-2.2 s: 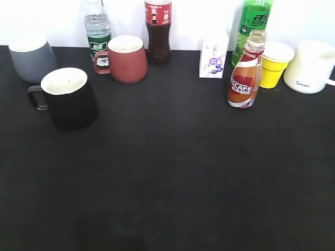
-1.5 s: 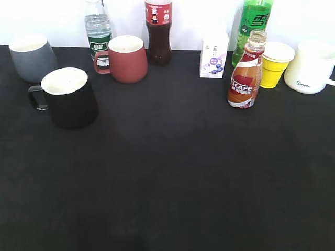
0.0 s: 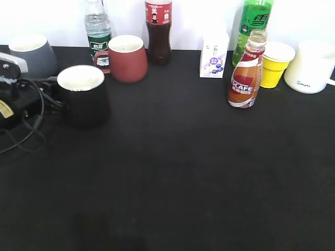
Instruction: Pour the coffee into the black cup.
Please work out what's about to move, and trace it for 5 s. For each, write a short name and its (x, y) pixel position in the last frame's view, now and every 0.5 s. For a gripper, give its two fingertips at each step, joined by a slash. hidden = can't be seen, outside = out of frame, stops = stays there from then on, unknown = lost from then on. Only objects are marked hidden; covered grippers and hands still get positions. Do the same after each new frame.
black mug with white interior: (82, 97) (117, 99) (123, 100) (123, 100) (124, 101) (169, 98) (204, 95) (215, 97) (216, 104) (216, 109) (197, 99)
Nescafe coffee bottle: (247, 72) (247, 72) (247, 72) (247, 72) (248, 71) (259, 29) (268, 6) (271, 12) (268, 14) stops
robot's left gripper: (64, 81)/(66, 82) (103, 75)/(105, 76) (109, 77)/(111, 78) (109, 77)/(111, 78) (110, 78)/(112, 79) (126, 69)/(128, 71) (200, 63)/(202, 65) (203, 61)/(205, 63) (208, 71)/(210, 73) (210, 76)/(212, 78) (207, 80)/(209, 82)
robot's right gripper: outside outside outside (255, 102)/(280, 92) (225, 83)/(244, 76) (220, 69)/(236, 56) (240, 20)/outside (245, 20)/outside (246, 19)/outside (246, 18)/outside (246, 15)/outside

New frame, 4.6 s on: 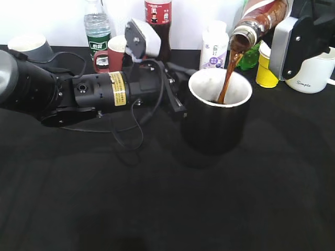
black mug with white interior: (216, 111) (192, 96) (168, 81) (144, 66) (77, 73) (68, 79) (69, 82) stops
Nescafe coffee bottle: (266, 16) (266, 13) (266, 10) (266, 7) (269, 16) (270, 14) (266, 25) (258, 45) (250, 65) (248, 71) (247, 72)
robot's left gripper: (208, 79)/(210, 80) (207, 80)/(209, 82) (207, 77)/(209, 79) (145, 43)/(147, 44) (49, 50)/(52, 50) (44, 73)/(51, 73) (27, 67)/(41, 70) (37, 60)/(51, 64) (37, 60)/(51, 64) (38, 67)/(53, 72) (37, 101)/(58, 103)
robot's right gripper: (247, 18)/outside (246, 15)/outside (241, 20)/outside (232, 16)/outside (238, 21)/(259, 9) (238, 21)/(259, 9) (243, 43)/(264, 38) (231, 73)/(250, 65) (227, 81)/(245, 74) (233, 100)/(257, 92) (282, 95)/(313, 85)

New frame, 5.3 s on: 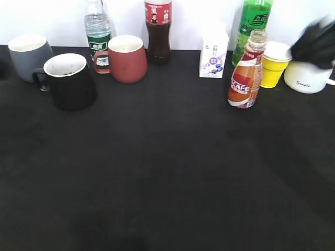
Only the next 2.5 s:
robot's left gripper: outside/(1, 70) outside stops
robot's right gripper: (295, 53)/(332, 42) outside stops

